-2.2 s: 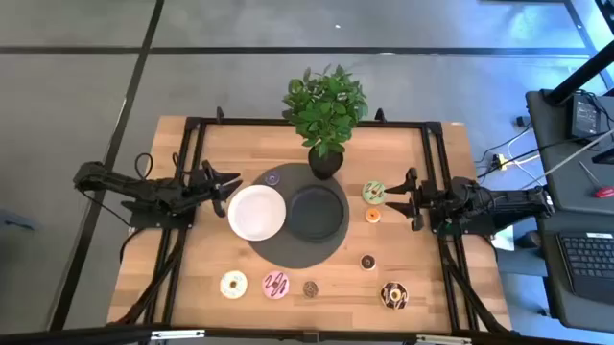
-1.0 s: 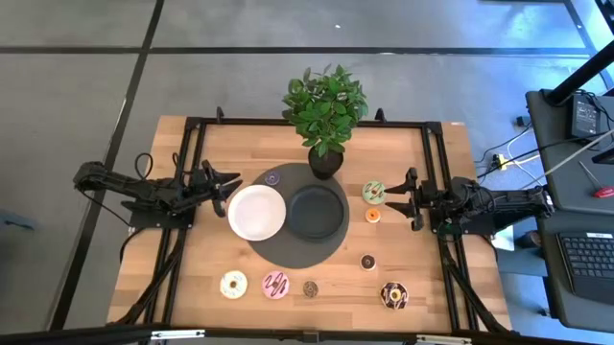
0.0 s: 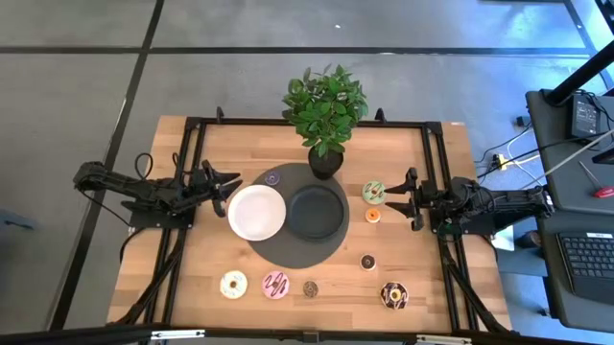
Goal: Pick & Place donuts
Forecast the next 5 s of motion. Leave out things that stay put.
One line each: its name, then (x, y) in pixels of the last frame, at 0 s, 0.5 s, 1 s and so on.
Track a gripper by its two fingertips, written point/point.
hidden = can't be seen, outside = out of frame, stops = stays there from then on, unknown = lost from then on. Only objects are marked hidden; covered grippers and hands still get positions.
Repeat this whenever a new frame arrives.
robot's left gripper: (241, 176)/(243, 181) (241, 176)/(243, 181) (241, 176)/(243, 181) (241, 176)/(243, 181) (241, 176)/(243, 181) (241, 176)/(243, 181) (241, 176)/(243, 181) (241, 175)/(243, 181) (241, 176)/(243, 182) (241, 174)/(244, 184) (244, 183)/(242, 195)
robot's right gripper: (385, 203)/(384, 191) (385, 203)/(384, 191) (385, 203)/(384, 191) (385, 203)/(384, 191) (385, 203)/(384, 191) (385, 201)/(384, 189) (386, 208)/(384, 198) (386, 208)/(384, 197) (385, 204)/(384, 193) (385, 203)/(384, 192) (385, 188)/(387, 177)

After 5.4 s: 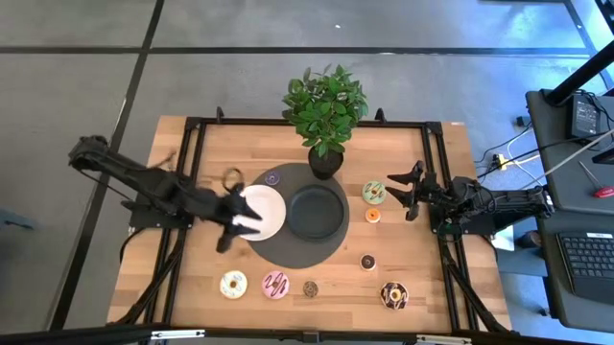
white sprinkled donut: (233, 285) (233, 285) (233, 285) (236, 278) (250, 246) (257, 221) (253, 205) (251, 199) stops
robot's left gripper: (262, 221)/(260, 233) (249, 266)/(248, 276) (235, 273)/(235, 283) (234, 275)/(234, 280) (236, 270)/(236, 270) (252, 207)/(252, 207) (250, 196)/(250, 196) (249, 195)/(249, 196) (248, 193)/(250, 195) (242, 189)/(246, 196) (257, 182)/(262, 190)

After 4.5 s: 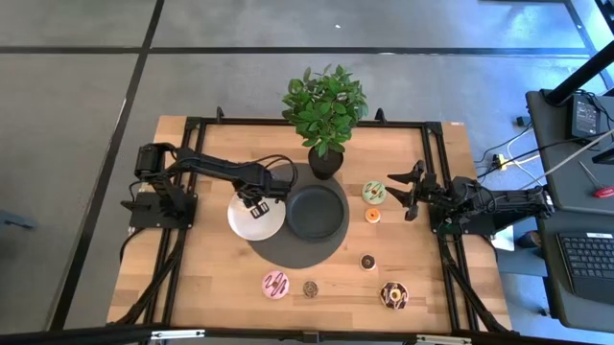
small orange donut: (372, 216) (372, 216) (372, 216) hidden hidden hidden hidden (325, 205) (315, 206) (317, 203) (317, 202)
robot's left gripper: (242, 189)/(246, 196) (257, 182)/(262, 190) (300, 202)/(302, 212) (300, 201)/(300, 212) stops
robot's right gripper: (385, 187)/(387, 176) (386, 187)/(388, 176) (382, 194)/(384, 183) (375, 222)/(375, 211) (373, 224)/(373, 213) (373, 221)/(373, 217) (354, 214)/(353, 213) (323, 209)/(323, 207) (316, 211)/(316, 210) (317, 206)/(317, 205) (319, 208)/(318, 202)

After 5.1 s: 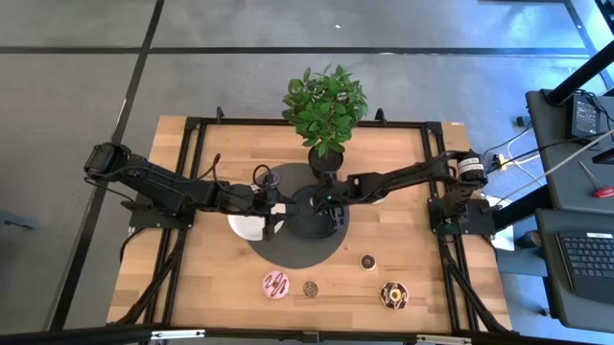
small chocolate donut: (367, 262) (367, 262) (367, 262) hidden hidden hidden (326, 212) stops
robot's right gripper: (318, 207)/(317, 201) (349, 226)/(348, 219) (371, 257)/(369, 250) (368, 259)/(367, 252) (368, 258)/(368, 257) (337, 226)/(337, 226) (325, 211)/(325, 211) stops

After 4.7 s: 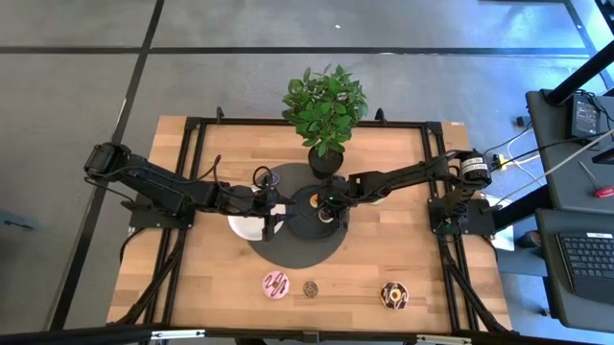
pink drizzled donut: (275, 285) (275, 285) (275, 285) (275, 285) (275, 285) (275, 285) (276, 285) (275, 285) (261, 249) (252, 227) (251, 224)
robot's left gripper: (295, 204)/(296, 215) (296, 206)/(296, 217) (295, 222)/(293, 233) (289, 250)/(285, 261) (284, 268)/(281, 279) (280, 269)/(278, 279) (280, 271)/(278, 281) (279, 276)/(278, 277) (262, 233)/(262, 233) (248, 218)/(248, 218) (250, 218)/(250, 218)
robot's right gripper: (326, 213)/(326, 208) (332, 221)/(332, 215) (358, 212)/(359, 207) (360, 204)/(362, 199) stops

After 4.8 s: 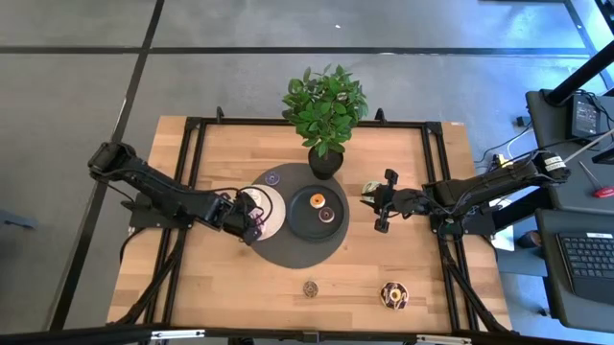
small purple donut: (272, 178) (272, 178) (272, 178) (272, 178) (272, 178) (272, 178) (272, 178) (272, 178) (272, 178) (279, 179) (310, 189)
robot's left gripper: (250, 218)/(250, 219) (248, 217)/(249, 218) (248, 217)/(249, 218) (245, 215)/(248, 219) (241, 212)/(247, 219) (252, 195)/(258, 203) (259, 169)/(267, 174) (266, 171)/(273, 176) (266, 174)/(273, 179) (275, 172)/(275, 172) (314, 186)/(314, 186)

